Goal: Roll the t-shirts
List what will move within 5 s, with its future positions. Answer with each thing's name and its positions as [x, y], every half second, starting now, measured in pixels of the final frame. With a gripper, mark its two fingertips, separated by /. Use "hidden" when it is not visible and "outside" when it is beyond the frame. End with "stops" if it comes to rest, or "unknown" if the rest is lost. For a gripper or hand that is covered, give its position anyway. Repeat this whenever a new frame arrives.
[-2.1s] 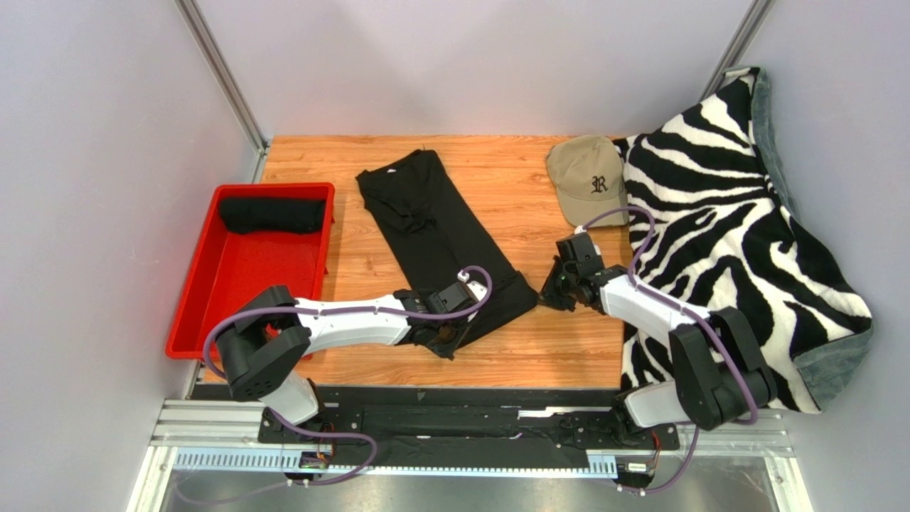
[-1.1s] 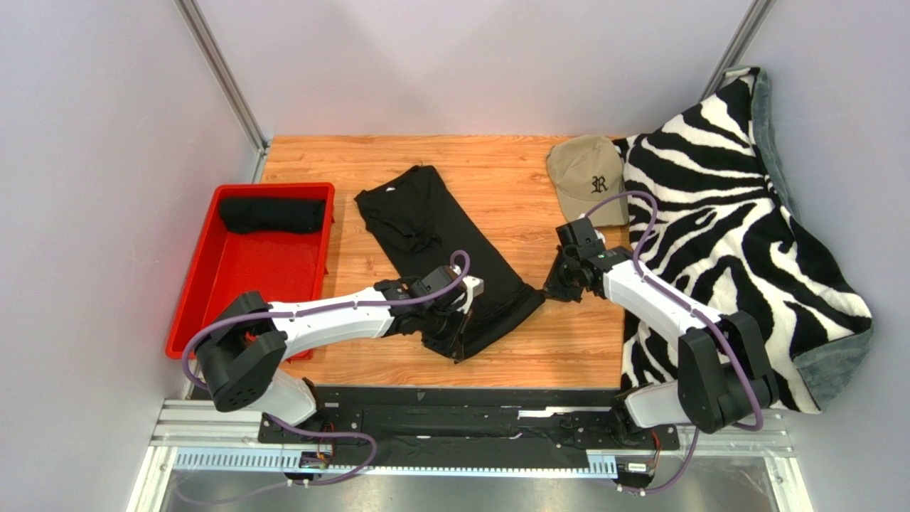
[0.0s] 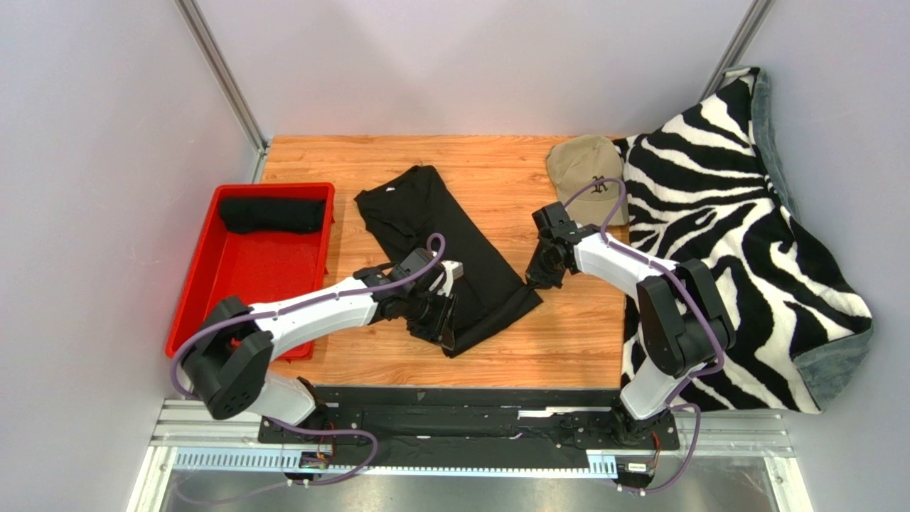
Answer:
robot's left gripper: [445, 345]/[452, 347] [461, 328]/[475, 335] [465, 333]/[474, 338] [465, 331]/[465, 331] [462, 332]/[462, 332] [462, 332]/[462, 332] [459, 331]/[460, 332] [473, 311]/[481, 314] [485, 308]/[492, 311] stops
robot's right gripper: [530, 283]/[531, 284] [530, 282]/[531, 283] [530, 282]/[531, 283] [525, 277]/[533, 281] [520, 280]/[527, 282] [505, 299]/[510, 300] [497, 292]/[500, 293] [497, 294]/[501, 295] [494, 294]/[498, 295] [506, 286]/[513, 289] [524, 295]/[540, 302]

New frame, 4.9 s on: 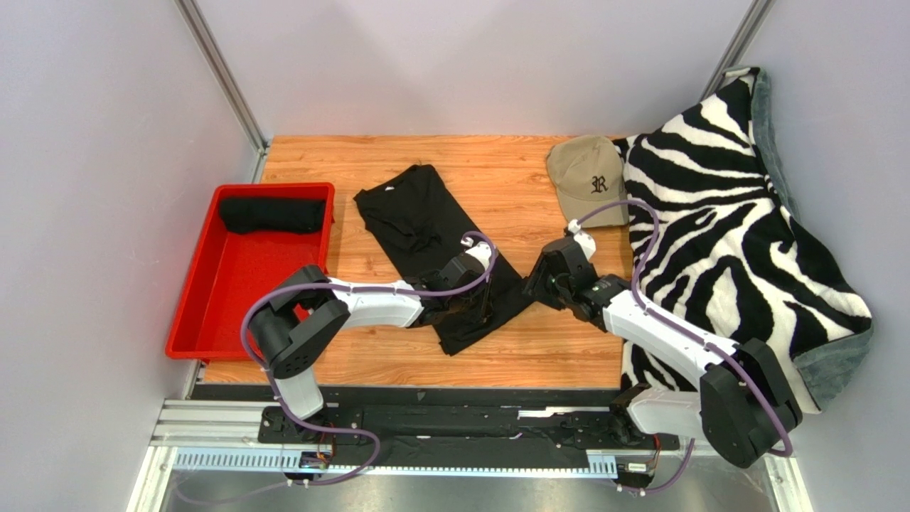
robot's left gripper: [488, 309]/[490, 310] [488, 309]/[490, 310] [489, 309]/[491, 310] [487, 309]/[492, 311] [484, 313]/[498, 322] [467, 323]/[481, 336] [466, 329]/[480, 342] [464, 329]/[477, 344] [461, 335]/[473, 350] [470, 346]/[470, 347] [482, 357]/[482, 357]
robot's right gripper: [523, 286]/[536, 292] [518, 294]/[537, 303] [519, 287]/[538, 299] [524, 288]/[529, 291] [527, 290]/[530, 291] [526, 290]/[529, 291] [527, 290]/[529, 291] [526, 290]/[528, 291] [527, 290]/[528, 291] [525, 289]/[530, 292] [531, 296]/[553, 306]

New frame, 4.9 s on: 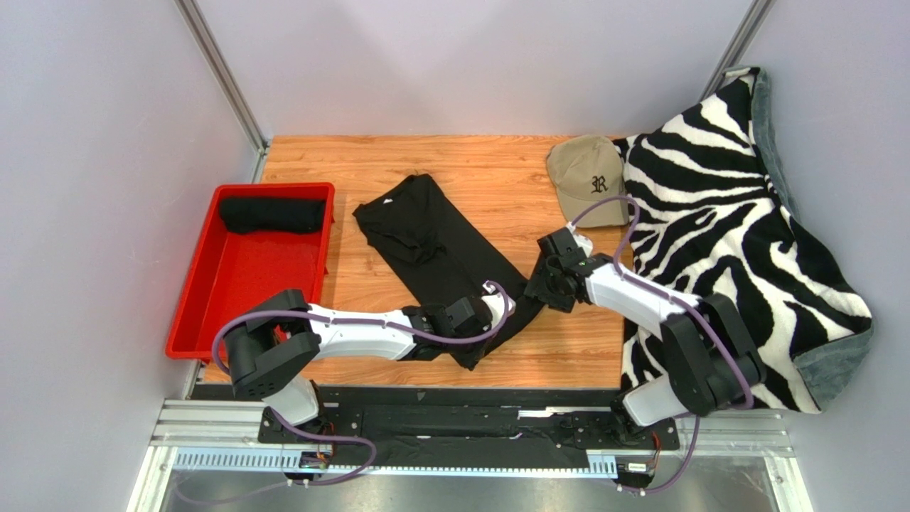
robot's left gripper: [481, 357]/[481, 357] [487, 361]/[487, 361] [487, 361]/[487, 361] [486, 361]/[486, 361] [481, 357]/[487, 361] [495, 335]/[506, 347] [514, 330]/[525, 345] [513, 334]/[519, 342] [512, 340]/[512, 340] [511, 344]/[511, 344] [507, 347]/[507, 347]
robot's right gripper: [529, 295]/[549, 304] [539, 308]/[559, 321] [526, 317]/[544, 329] [521, 310]/[537, 321] [529, 315]/[529, 315] [529, 317]/[529, 317] [528, 317]/[528, 317] [528, 318]/[528, 318] [521, 315]/[548, 326] [537, 303]/[562, 318] [529, 310]/[553, 324]

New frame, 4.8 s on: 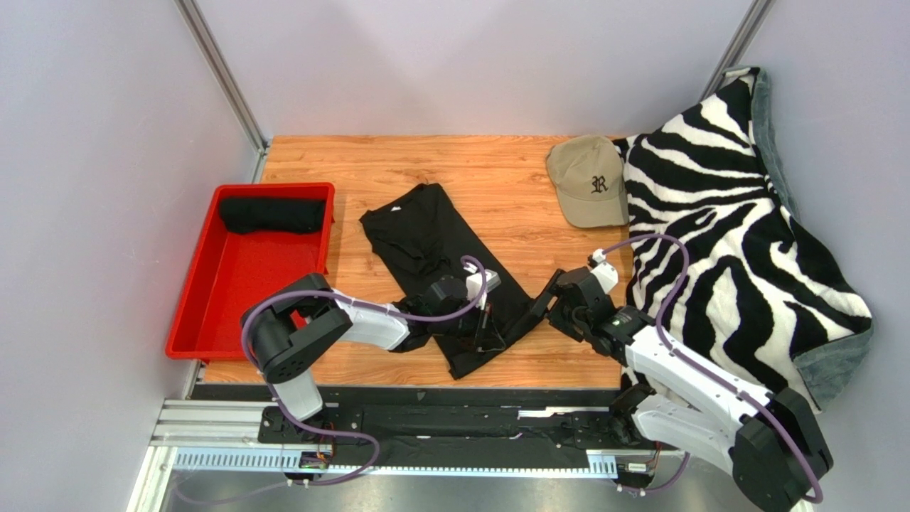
robot's left gripper: [505, 346]/[505, 346] [509, 351]/[509, 351] [509, 352]/[509, 352] [495, 342]/[502, 347] [501, 341]/[514, 356] [500, 349]/[511, 366] [503, 357]/[503, 357] [502, 355]/[502, 355] [497, 355]/[497, 355] stops
robot's right gripper: [532, 305]/[557, 320] [532, 316]/[544, 323] [541, 321]/[541, 321] [546, 319]/[546, 319] [547, 320]/[547, 320] [547, 320]/[547, 320] [533, 314]/[566, 325] [540, 290]/[572, 308] [531, 314]/[556, 330] [524, 325]/[541, 335] [516, 312]/[535, 321]

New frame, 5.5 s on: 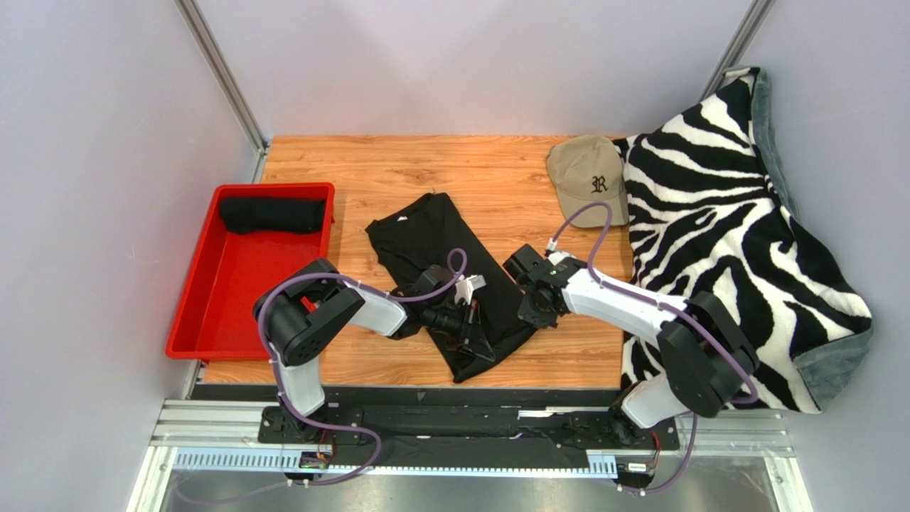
folded black t-shirt: [452, 287] [463, 291] [471, 294] [475, 296] [476, 297] [470, 293] [467, 291] stops
robot's left gripper: [493, 359]/[493, 359] [485, 344]/[490, 345] [491, 351]/[499, 358] [498, 361]/[506, 372] [505, 372]/[506, 374] [500, 362]/[500, 362] [496, 361]/[496, 361] [495, 361]/[495, 361] [495, 361]/[495, 361] [491, 360]/[494, 361] [479, 340]/[490, 344]
robot's right gripper: [532, 322]/[532, 322] [544, 329]/[544, 329] [557, 335]/[557, 335] [560, 337]/[560, 337] [561, 338]/[561, 338] [544, 326]/[569, 331] [538, 300]/[570, 315] [550, 331]/[550, 331] [533, 340]/[533, 340] [527, 337]/[527, 337] [520, 326]/[520, 326]

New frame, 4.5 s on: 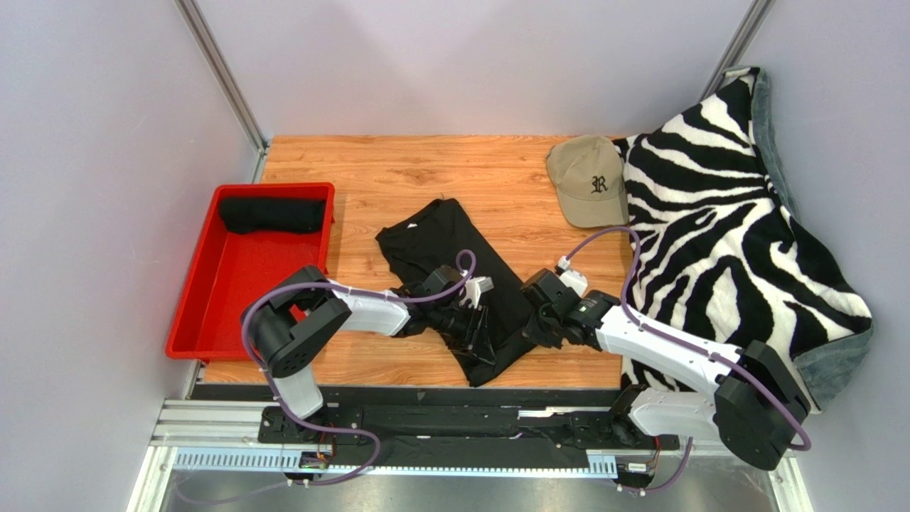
robot's left gripper: [489, 360]/[494, 360] [478, 336]/[489, 340] [485, 340]/[498, 351] [506, 344]/[518, 360] [503, 341]/[511, 351] [511, 351]/[511, 351] stops
robot's right gripper: [526, 336]/[526, 336] [519, 325]/[519, 325] [517, 324]/[517, 324] [513, 326]/[513, 326] [512, 326]/[512, 326] [510, 303]/[532, 316] [548, 275]/[573, 295] [545, 314]/[569, 330] [528, 331]/[551, 345] [527, 324]/[549, 339] [527, 322]/[549, 338]

